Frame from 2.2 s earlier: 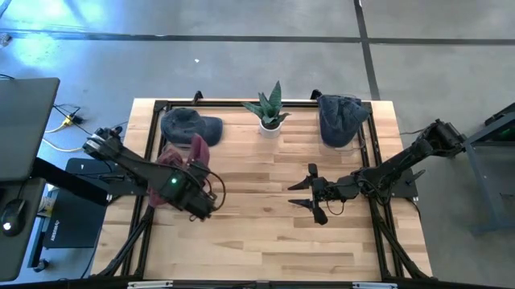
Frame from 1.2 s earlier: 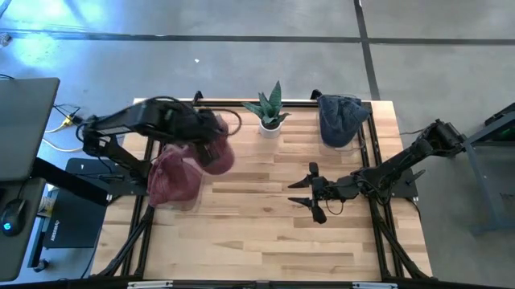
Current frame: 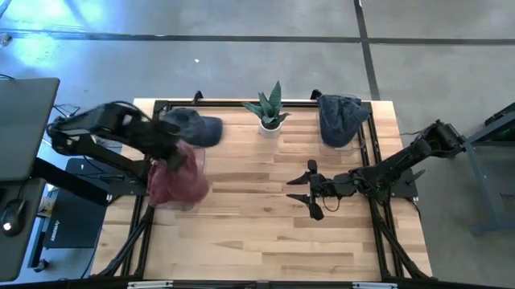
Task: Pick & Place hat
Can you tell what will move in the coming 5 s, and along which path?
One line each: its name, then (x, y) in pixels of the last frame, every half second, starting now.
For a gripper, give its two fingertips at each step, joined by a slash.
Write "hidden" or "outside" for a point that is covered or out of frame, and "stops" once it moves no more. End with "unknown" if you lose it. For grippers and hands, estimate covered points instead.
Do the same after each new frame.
maroon cap: (184, 172) (179, 167) (177, 174) (175, 181) (173, 185) stops
maroon cap: (174, 178) (174, 178) (174, 178) (171, 183) stops
robot's left gripper: (183, 161)/(183, 161) (178, 148)/(178, 148) (190, 153)/(190, 153) (197, 170)/(197, 170) (197, 189)/(197, 189) (181, 203)/(181, 203) (175, 180)/(181, 184) (185, 202)/(190, 210) (165, 189)/(170, 194) (169, 185)/(169, 185) (196, 200)/(196, 200)

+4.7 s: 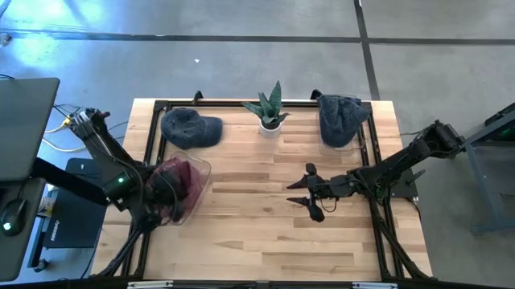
maroon cap: (173, 188) (177, 189) (175, 188) (172, 185) (171, 185) (171, 185) (172, 182) (173, 179) stops
robot's left gripper: (187, 193)/(187, 193) (189, 188)/(189, 188) (223, 197)/(223, 197) (187, 184)/(187, 184) (210, 198)/(210, 198) (216, 183)/(216, 183) (210, 163)/(210, 163) (216, 137)/(217, 139) (168, 116)/(182, 120) (173, 123)/(186, 125) (194, 127)/(194, 127)

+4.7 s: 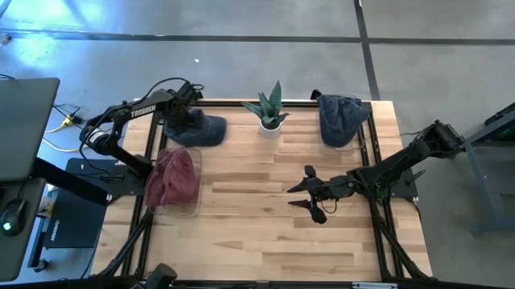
blue denim cap: (195, 128) (198, 128) (201, 128) (204, 128) (212, 128) (222, 135) (234, 149) (255, 159) (275, 174) (289, 187) (287, 184)
robot's left gripper: (181, 126)/(190, 127) (198, 121)/(198, 122) (187, 111)/(190, 112) (184, 121)/(192, 124) (193, 122)/(193, 122) (209, 117)/(209, 117) (240, 163)/(240, 163) (259, 153)/(259, 153) (284, 206)/(284, 206) (293, 226)/(291, 234) (274, 200)/(276, 210)
robot's right gripper: (289, 203)/(288, 193) (288, 201)/(288, 191) (288, 201)/(288, 191) (288, 202)/(288, 192) (290, 203)/(289, 194) (290, 206)/(289, 196) (314, 229)/(307, 219) (315, 221)/(311, 210) (311, 213)/(309, 203) (308, 216)/(307, 205) (293, 203)/(295, 194)

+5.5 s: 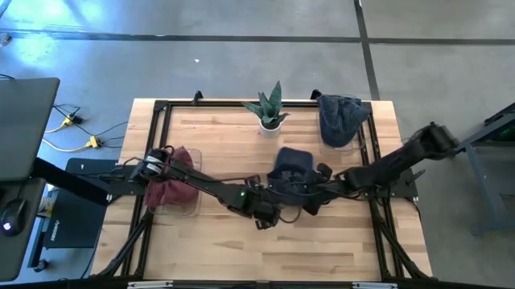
blue denim cap: (291, 177) (291, 177) (290, 175) (290, 175) (287, 190) (288, 205) (287, 204) (276, 184) (278, 179) (281, 194) (281, 196)
robot's left gripper: (268, 194)/(270, 203) (272, 195)/(271, 203) (272, 189)/(269, 197) (263, 190)/(261, 197) (271, 195)/(269, 203) (266, 211)/(264, 220) (257, 201)/(257, 211) (245, 189)/(248, 199) (254, 210)/(254, 220) (257, 204)/(258, 214) (257, 203)/(259, 212)
robot's right gripper: (298, 192)/(302, 184) (306, 213)/(304, 203) (310, 211)/(307, 202) (307, 197)/(301, 193) (298, 200)/(298, 199) (299, 220)/(299, 219) (302, 200)/(301, 200) (294, 180)/(294, 180) (301, 191)/(300, 187) (308, 218)/(305, 211) (313, 203)/(314, 196)

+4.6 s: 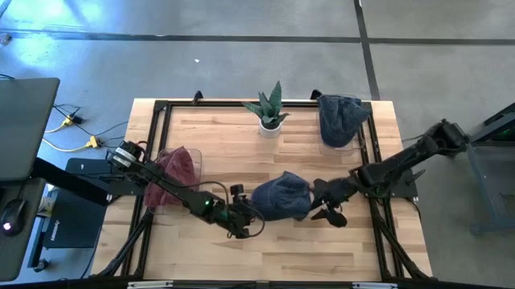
blue denim cap: (282, 197) (281, 195) (279, 193) (281, 196) (283, 199) (284, 204) (286, 207) stops
robot's left gripper: (257, 204)/(258, 214) (256, 203)/(258, 213) (257, 204)/(258, 213) (262, 209)/(262, 218) (265, 201)/(265, 210) (264, 213)/(263, 222) (267, 217)/(265, 226) (268, 218)/(266, 228) (268, 218)/(266, 228) (269, 219)/(267, 228) (276, 213)/(275, 222)
robot's right gripper: (311, 219)/(308, 211) (310, 199)/(311, 194) (301, 200)/(301, 199) (301, 191)/(301, 191) (300, 210)/(300, 210) (309, 213)/(308, 210) (301, 187)/(301, 187) (301, 195)/(302, 191) (316, 217)/(314, 208) (313, 223)/(306, 214) (306, 211)/(301, 201)

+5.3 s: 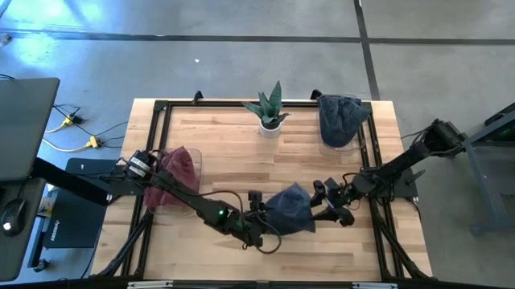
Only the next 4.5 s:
blue denim cap: (287, 210) (286, 208) (286, 208) (286, 206) (290, 203) (313, 174) (335, 132) (342, 120) stops
robot's left gripper: (274, 209)/(274, 219) (277, 206)/(277, 215) (277, 208)/(277, 217) (277, 214)/(277, 223) (267, 215)/(267, 225) stops
robot's right gripper: (311, 219)/(304, 209) (305, 209)/(301, 200) (305, 211)/(302, 202) (300, 197)/(300, 193) (300, 197)/(300, 197) (316, 175)/(316, 175) (335, 127)/(335, 127) (343, 119)/(343, 119) (348, 130)/(348, 130) (353, 127)/(353, 126)

